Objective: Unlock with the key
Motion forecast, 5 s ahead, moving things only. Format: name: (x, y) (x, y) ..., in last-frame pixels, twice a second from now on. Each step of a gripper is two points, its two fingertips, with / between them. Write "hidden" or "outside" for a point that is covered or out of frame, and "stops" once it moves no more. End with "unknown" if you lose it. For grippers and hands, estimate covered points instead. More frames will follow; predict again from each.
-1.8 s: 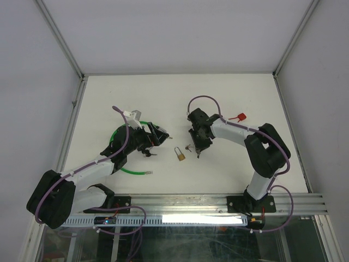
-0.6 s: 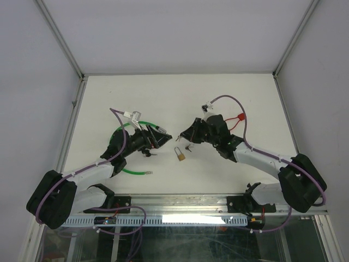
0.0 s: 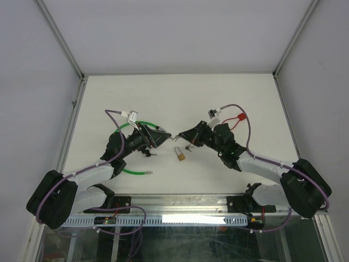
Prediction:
small silver keys: (176, 138) (175, 135) (174, 134) (173, 135) (173, 134) (171, 133) (171, 139) (174, 144) (174, 146) stops
robot's left gripper: (165, 132)/(170, 133) (168, 133)/(171, 135) (170, 133)/(171, 134) (170, 133)/(171, 134) (169, 135)/(170, 135) (170, 131)/(170, 131) (168, 137)/(169, 137) (173, 143)/(173, 144) stops
robot's right gripper: (179, 134)/(179, 134) (178, 131)/(178, 131) (177, 131)/(177, 131) (176, 131)/(176, 131) (175, 132)/(175, 132) (178, 132)/(181, 131) (178, 142)/(180, 136) (174, 143)/(175, 135) (173, 145)/(175, 138) (174, 147)/(174, 147) (175, 147)/(175, 147)

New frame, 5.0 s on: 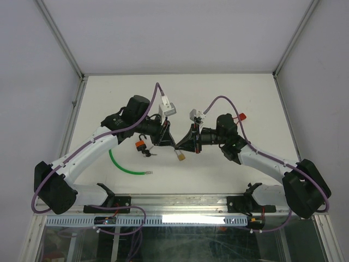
brass padlock: (180, 154) (180, 154) (180, 154) (180, 154) (179, 154) (177, 154) (175, 153) (175, 148) (175, 138) stops
small silver keys: (174, 148) (182, 144) (194, 143) (200, 142) (201, 143) (200, 145) (199, 147) (194, 149) (186, 151) (183, 149) (181, 148)
robot's left gripper: (174, 142)/(175, 144) (166, 134)/(176, 137) (170, 151)/(183, 150) (172, 157)/(187, 155) (171, 156)/(181, 155) (172, 156)/(180, 155) (174, 155)/(179, 155) (170, 146)/(175, 145) (173, 138)/(178, 136) stops
robot's right gripper: (175, 147)/(175, 147) (183, 145)/(183, 145) (198, 143)/(198, 143) (203, 143)/(203, 143) (204, 144)/(204, 144) (203, 146)/(203, 146) (201, 148)/(201, 148) (193, 152)/(193, 152) (185, 152)/(185, 152) (183, 150)/(183, 150) (181, 148)/(181, 148)

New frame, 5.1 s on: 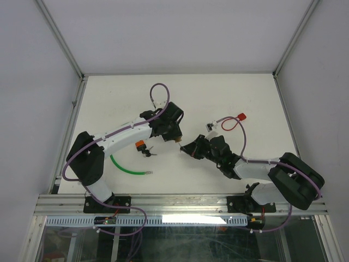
small silver keys: (181, 148) (181, 147) (181, 147) (180, 147) (180, 146) (181, 146) (182, 145) (183, 144) (181, 140) (181, 142) (174, 148)
robot's right gripper: (181, 148)/(181, 148) (181, 147)/(181, 147) (181, 147)/(181, 147) (182, 146)/(182, 146) (181, 146)/(181, 146) (181, 144)/(181, 144) (182, 143)/(182, 143) (183, 141)/(183, 141) (181, 138)/(181, 138) (181, 139)/(181, 139) (185, 134)/(191, 134)

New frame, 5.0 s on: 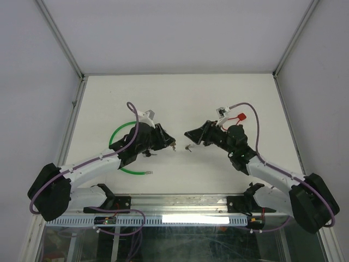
brass padlock: (172, 141) (173, 142) (176, 143) (174, 145) (168, 151) (162, 154) (163, 152) (163, 151) (159, 151) stops
small silver keys: (174, 148) (174, 152) (177, 152) (175, 154) (170, 160) (166, 162) stops
robot's left gripper: (170, 141)/(174, 140) (173, 142)/(177, 142) (176, 143)/(179, 144) (176, 143)/(180, 144) (169, 150)/(173, 150) (160, 155)/(165, 154) (162, 153)/(166, 152) (160, 150)/(169, 149) (149, 143)/(167, 140) (127, 130)/(146, 125) (119, 135)/(139, 131)
robot's right gripper: (185, 133)/(192, 132) (184, 133)/(192, 131) (176, 135)/(182, 132) (175, 139)/(178, 138) (185, 136)/(194, 134) (202, 135)/(216, 134) (205, 136)/(219, 135) (205, 136)/(219, 135) (206, 135)/(221, 134) (215, 127)/(230, 128) (219, 126)/(232, 129)

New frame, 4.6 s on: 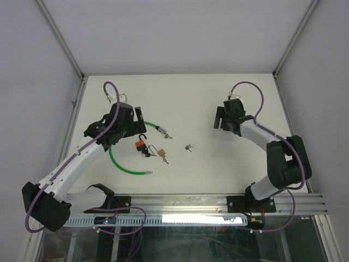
red cable padlock: hidden hidden (231, 121) (231, 121) (229, 122) (211, 125) (202, 124) (202, 125) (201, 125) (196, 126) (190, 128)
robot's left gripper: (123, 131)/(143, 126) (118, 135)/(138, 130) stops
robot's right gripper: (218, 125)/(232, 127) (218, 126)/(230, 129) (191, 126)/(201, 127) (213, 117)/(224, 118) (211, 123)/(222, 125) (182, 121)/(193, 121) (198, 118)/(211, 116) (202, 124)/(214, 122) (202, 134)/(211, 132) (198, 135)/(204, 133) (186, 138)/(195, 136)

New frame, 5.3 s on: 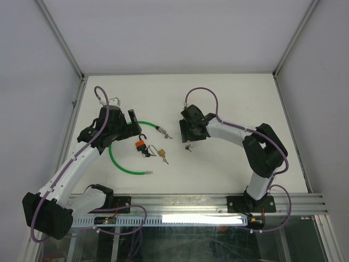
small silver keys: (189, 147) (189, 147) (189, 147) (189, 147) (189, 147) (189, 147) (186, 146) (185, 142) (187, 136) (187, 134) (185, 133)
robot's left gripper: (122, 134)/(140, 129) (145, 143)/(161, 138) (155, 143)/(169, 138) (156, 141)/(170, 136) (158, 141)/(172, 137) (160, 145)/(174, 141) (163, 144)/(178, 142) (173, 135)/(184, 138) (178, 128)/(188, 134) (180, 129)/(189, 135) (185, 132)/(185, 132)
robot's right gripper: (185, 140)/(195, 139) (188, 144)/(193, 144) (189, 141)/(192, 142) (187, 142)/(190, 142) (188, 143)/(191, 143) (187, 143)/(189, 143) (188, 144)/(188, 144) (188, 130)/(188, 130) stops

